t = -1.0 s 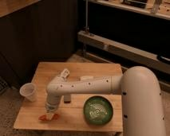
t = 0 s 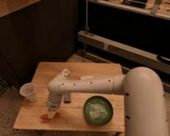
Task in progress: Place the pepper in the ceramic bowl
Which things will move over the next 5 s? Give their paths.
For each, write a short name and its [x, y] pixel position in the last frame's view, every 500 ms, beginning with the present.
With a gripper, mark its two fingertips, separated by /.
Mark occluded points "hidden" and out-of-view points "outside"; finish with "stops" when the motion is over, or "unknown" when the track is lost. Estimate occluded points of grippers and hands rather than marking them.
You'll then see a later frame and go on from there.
red chili pepper: [50, 117] [51, 116] [51, 116] [52, 115] [52, 115] [53, 115] [53, 115] [54, 114] [54, 114] [56, 114] [56, 112]
robot's right gripper: [50, 114]/[50, 116] [51, 114]/[51, 116] [51, 114]/[51, 115] [52, 113]/[52, 115] [52, 113]/[52, 115] [53, 113]/[53, 115] [53, 113]/[53, 115] [54, 112]/[54, 114] [54, 112]/[54, 114] [55, 109]/[55, 117] [56, 110]/[56, 112]

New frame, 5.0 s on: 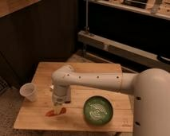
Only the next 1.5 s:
red chili pepper: [56, 112] [63, 109] [70, 106] [78, 103]
robot's right gripper: [56, 110]/[56, 112] [62, 108]/[62, 110] [69, 104]/[69, 106] [78, 101]/[78, 103]

